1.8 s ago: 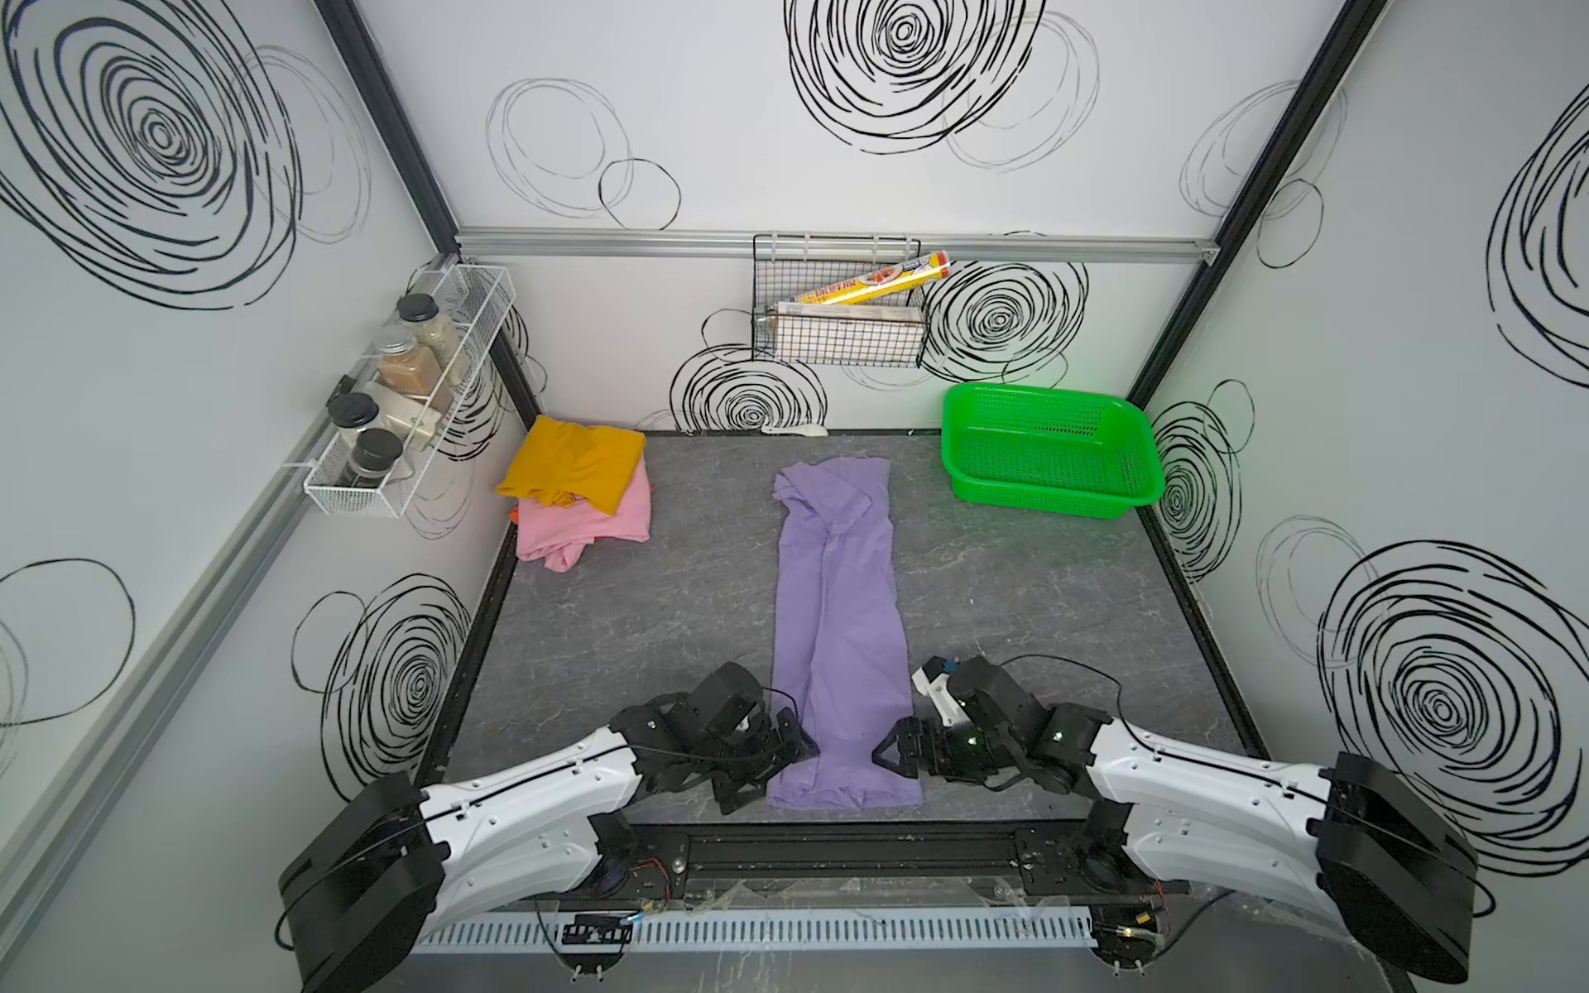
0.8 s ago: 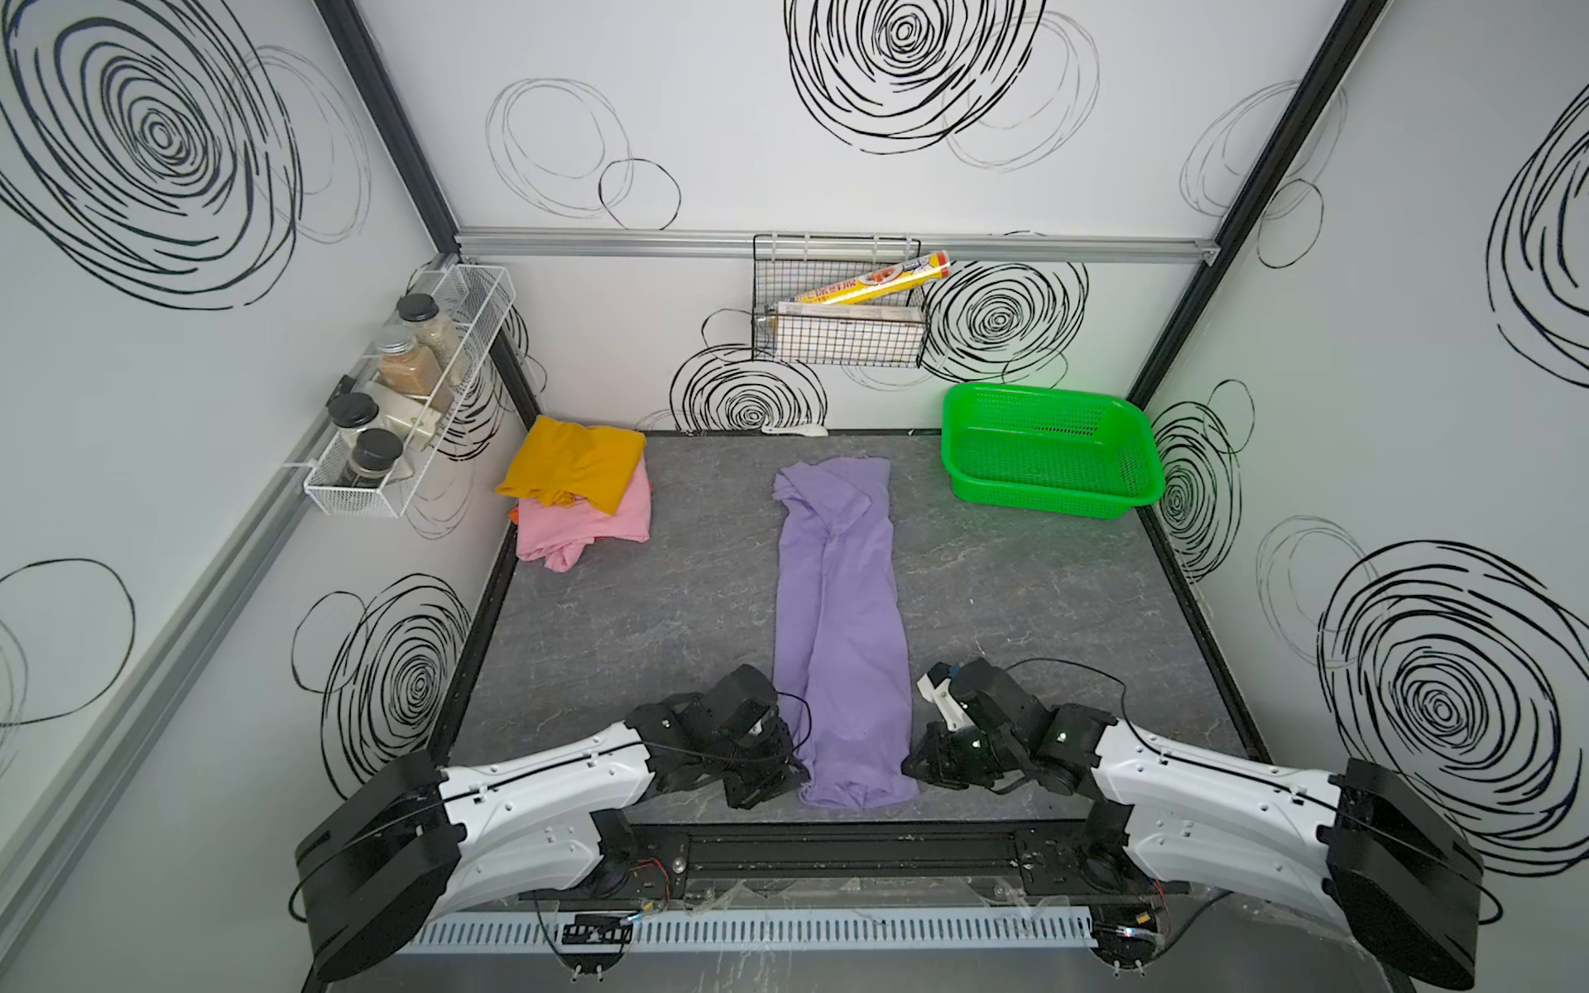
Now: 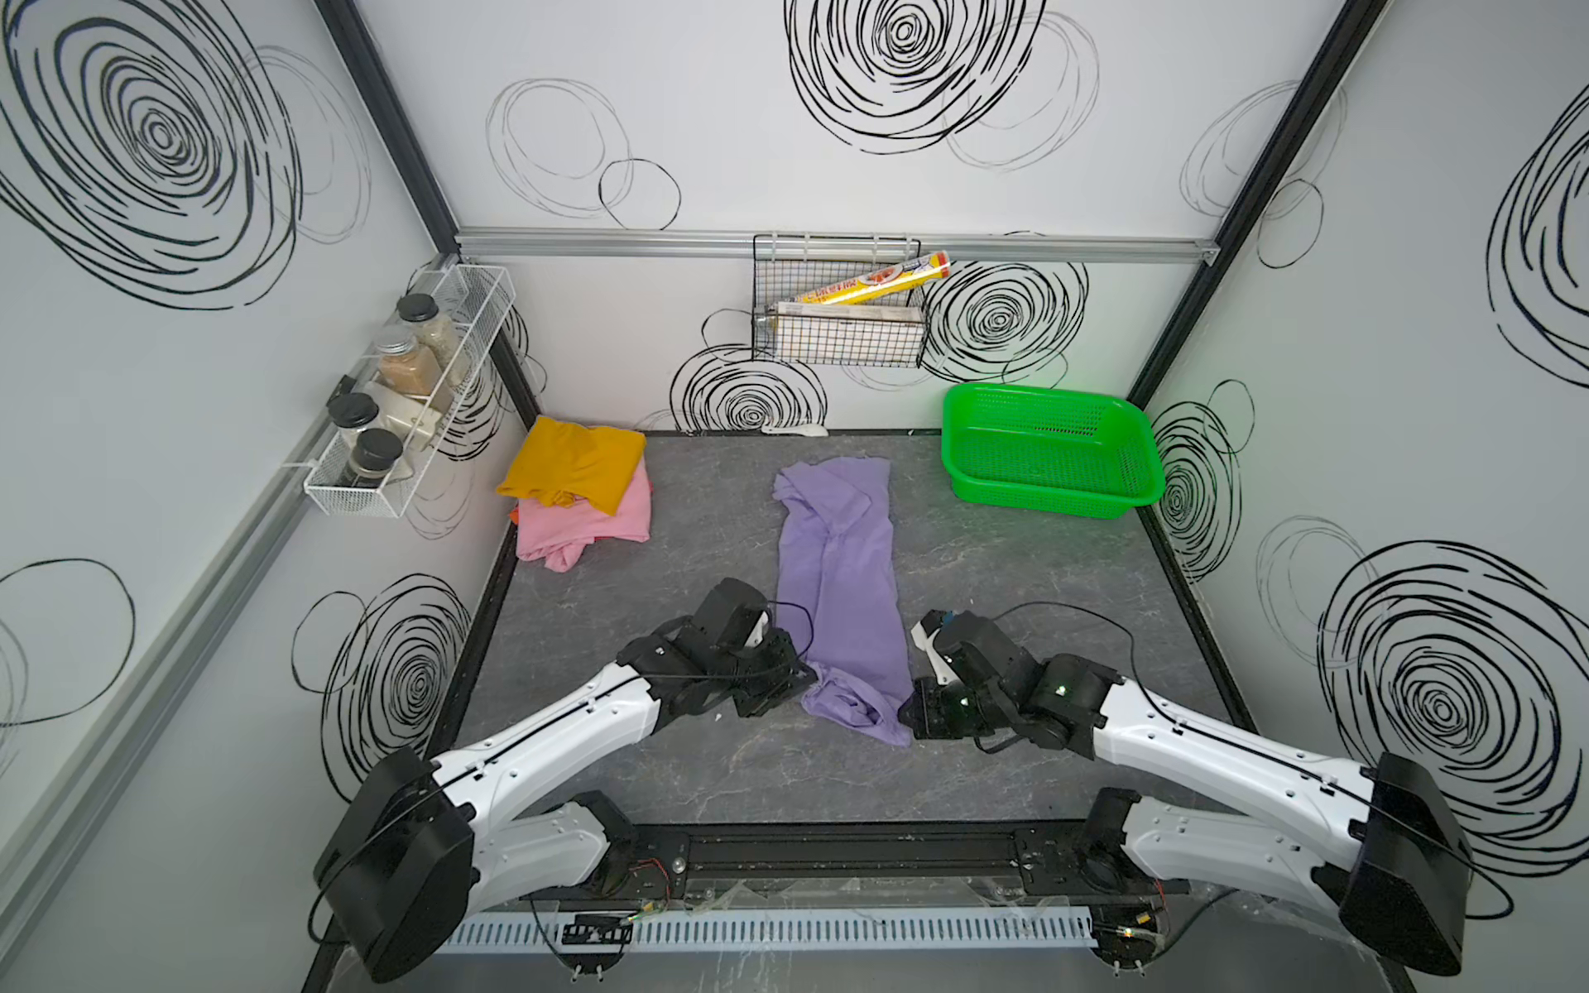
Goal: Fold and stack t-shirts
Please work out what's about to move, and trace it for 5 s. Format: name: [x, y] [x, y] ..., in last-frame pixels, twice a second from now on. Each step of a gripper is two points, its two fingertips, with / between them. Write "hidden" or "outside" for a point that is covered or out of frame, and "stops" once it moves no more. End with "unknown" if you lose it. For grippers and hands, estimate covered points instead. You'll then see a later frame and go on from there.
purple t-shirt: [839, 598] [834, 576] [834, 573] [832, 564] stops
robot's left gripper: [812, 680]/[814, 678] [800, 619]/[802, 617] [813, 594]/[815, 592] [804, 570]/[806, 569] [776, 551]/[812, 518] [777, 570]/[814, 536] [792, 579]/[832, 551] [742, 637]/[792, 617] [730, 657]/[780, 636] [730, 596]/[776, 568] [756, 605]/[791, 569]
robot's right gripper: [899, 718]/[901, 718] [896, 662]/[898, 662] [902, 636]/[904, 636] [891, 605]/[893, 605] [863, 596]/[918, 595] [868, 619]/[918, 620] [865, 615]/[911, 619] [875, 650]/[917, 658] stops

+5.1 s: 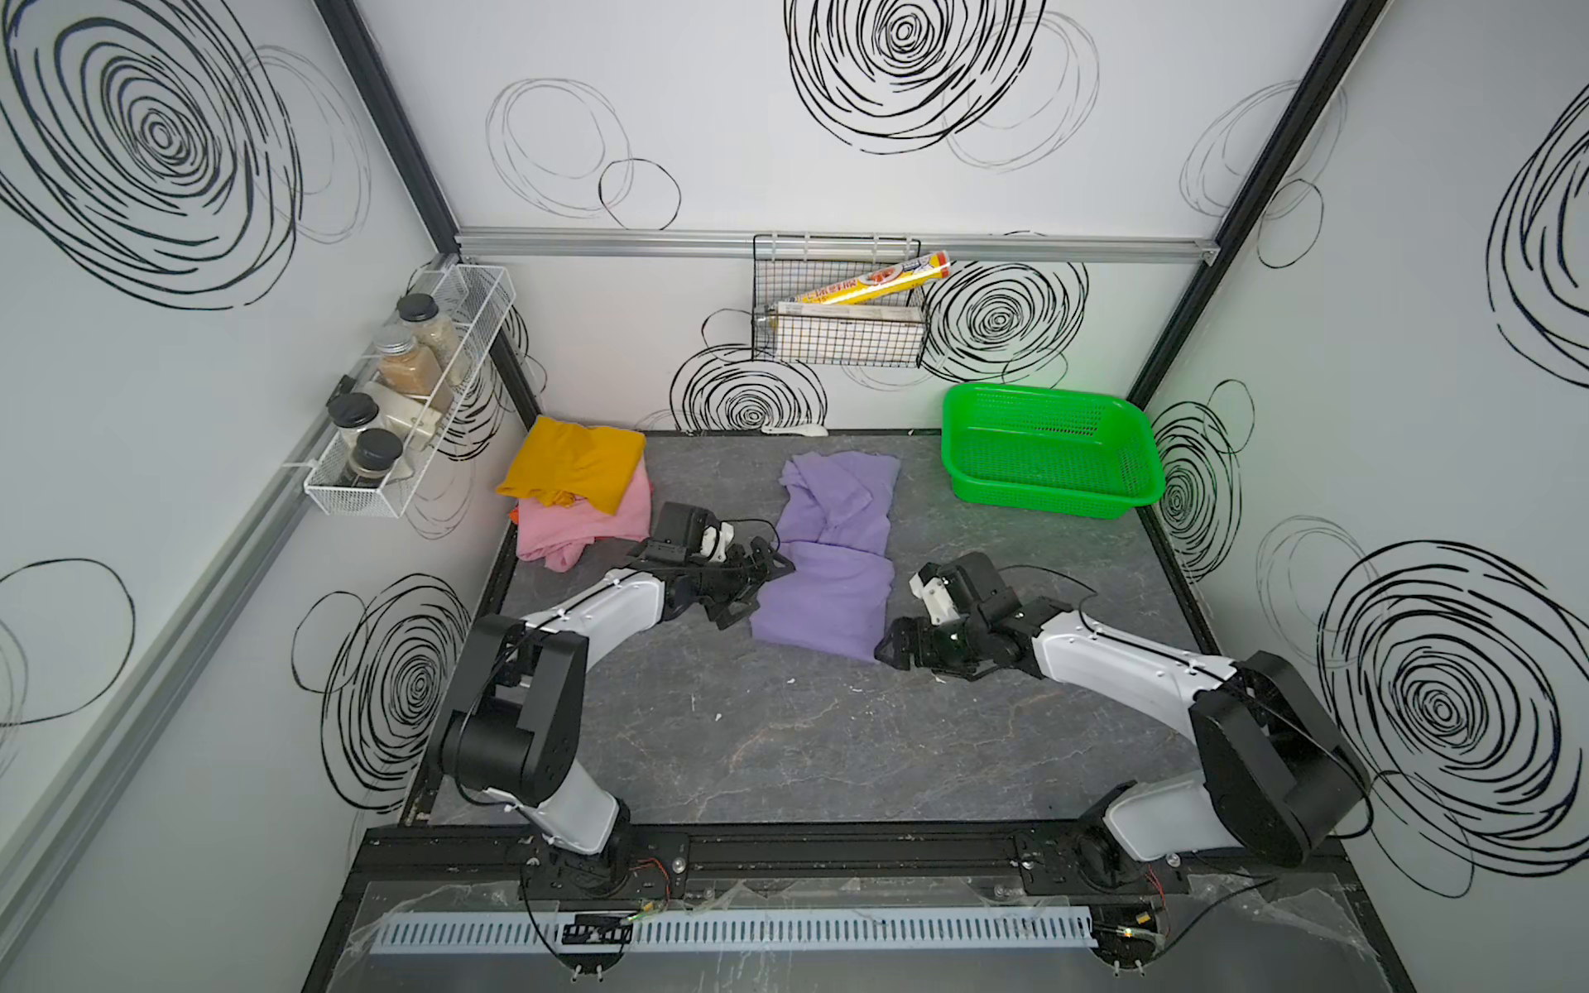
robot's left gripper: [760, 605]/[795, 568] [769, 605]/[804, 570] [776, 628]/[814, 597] [763, 608]/[805, 577] [730, 627]/[777, 598] [732, 651]/[774, 620] [752, 639]/[781, 613] [769, 641]/[771, 640] [770, 640]/[772, 639] [774, 637]/[776, 635] [803, 670]/[805, 668]
robot's right gripper: [876, 654]/[917, 661] [876, 655]/[917, 661] [878, 657]/[920, 663] [879, 660]/[921, 665] [879, 660]/[921, 665] [880, 660]/[922, 665] [879, 664]/[919, 674] [871, 660]/[907, 673] [856, 645]/[876, 655] [871, 645]/[872, 645] [908, 645]/[910, 646]

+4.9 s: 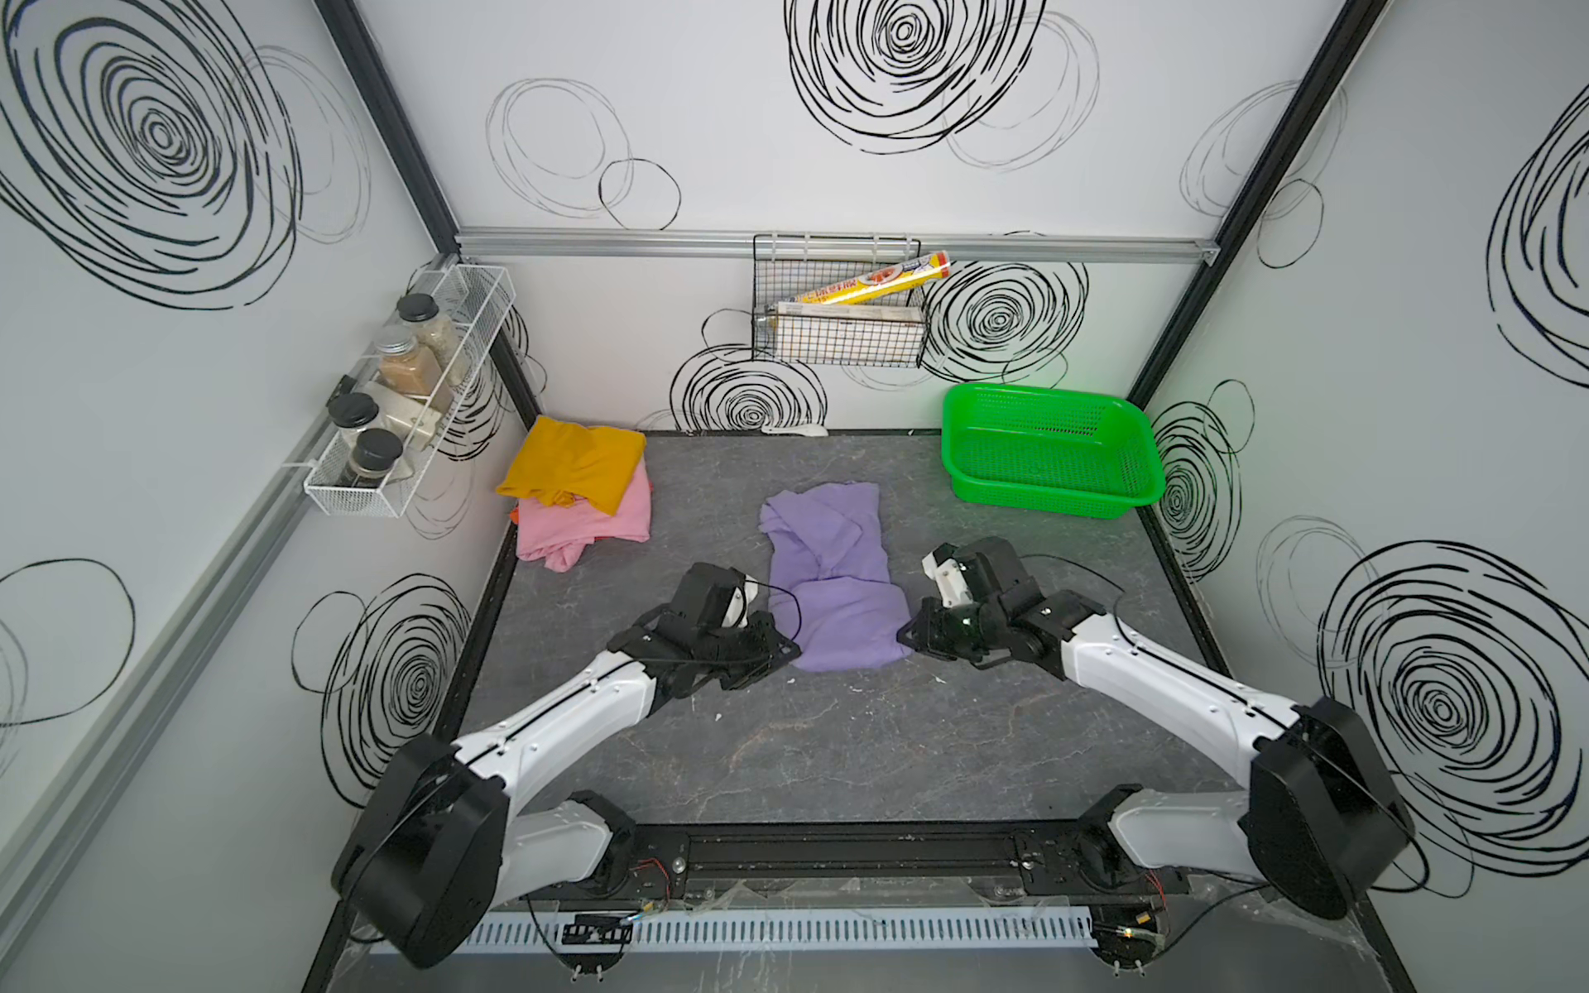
purple t-shirt: [834, 578] [844, 611] [854, 643] [845, 638] [842, 626] [838, 617] stops
robot's left gripper: [796, 654]/[798, 653] [810, 708]/[813, 706] [794, 666]/[796, 664] [787, 627]/[789, 625] [803, 586]/[805, 584] [791, 583]/[827, 558] [759, 557]/[804, 531] [751, 583]/[792, 554] [756, 592]/[795, 563] [739, 623]/[783, 598] [759, 611]/[798, 589]
robot's right gripper: [898, 638]/[899, 638] [951, 682]/[953, 683] [930, 666]/[932, 666] [904, 624]/[906, 624] [902, 603]/[903, 603] [882, 580]/[910, 582] [895, 541]/[946, 541] [854, 549]/[883, 557] [828, 568]/[851, 588] [843, 512]/[871, 518] [857, 538]/[890, 542]

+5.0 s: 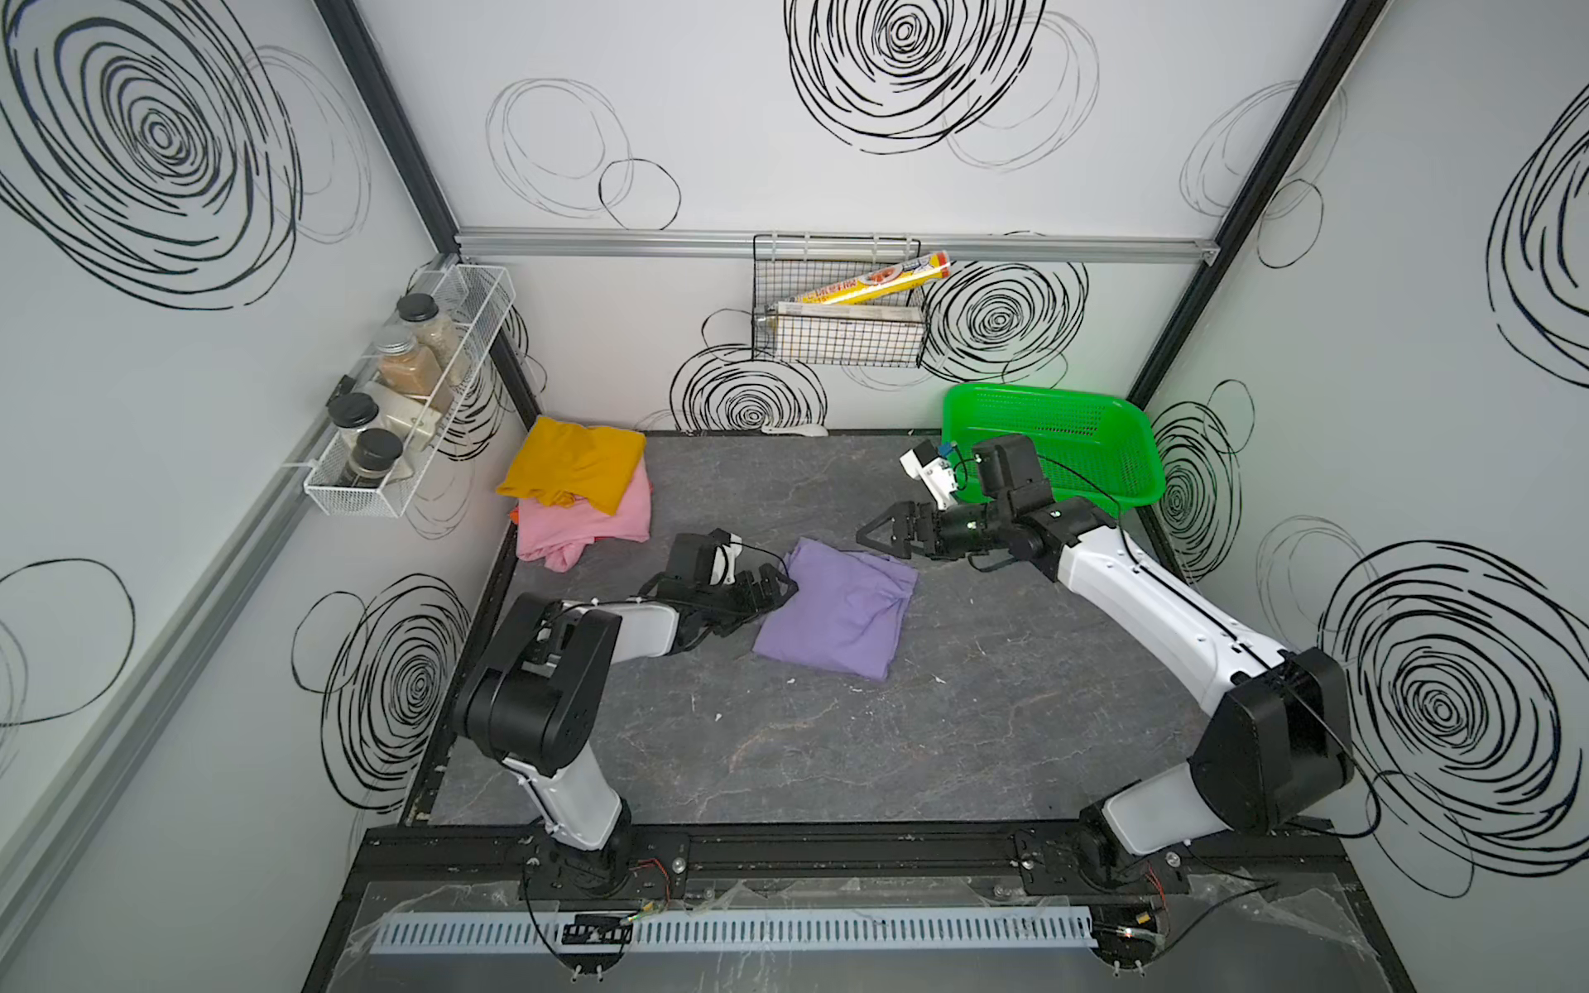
purple t-shirt: [834, 608] [884, 626] [878, 624] [837, 564] [763, 481] [688, 388] [627, 359] [606, 396] [607, 426] stops
robot's left gripper: [759, 611]/[798, 589] [838, 615]/[851, 612] [846, 621]/[848, 620] [826, 538]/[829, 537] [752, 462]/[754, 460] [684, 355]/[685, 353] [613, 318]/[614, 316] [592, 349]/[593, 346] [585, 438]/[587, 436] [528, 474]/[567, 429] [534, 535]/[590, 495]
robot's right gripper: [857, 538]/[890, 542] [862, 553]/[896, 556] [881, 586]/[914, 587] [891, 601]/[923, 600] [899, 622]/[931, 618] [902, 642]/[936, 639] [894, 644]/[930, 644] [893, 646]/[929, 645] [897, 649]/[932, 647] [904, 660]/[936, 655] [925, 650]/[955, 631]

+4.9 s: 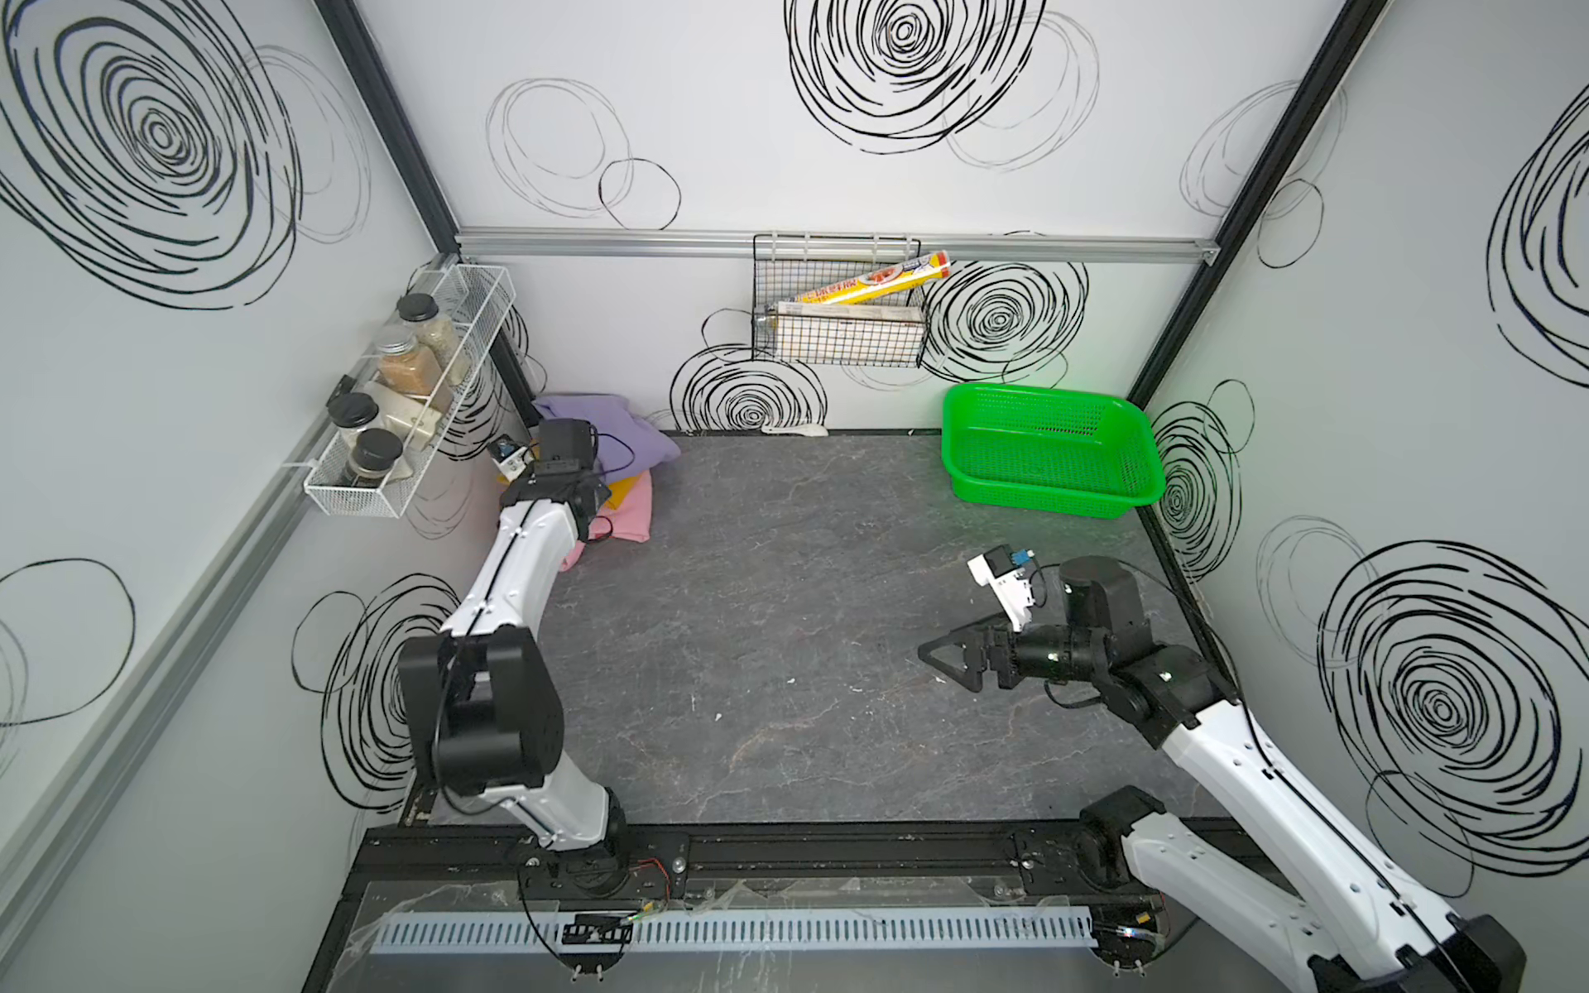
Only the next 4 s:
robot's left gripper: [523, 532]/[574, 491] [586, 564]/[649, 545] [613, 571]/[674, 568] stops
robot's right gripper: [919, 654]/[948, 638] [947, 623]/[986, 601] [964, 630]/[1009, 620] [990, 602]/[1044, 598] [1039, 586]/[1109, 598] [1025, 564]/[1089, 566] stops

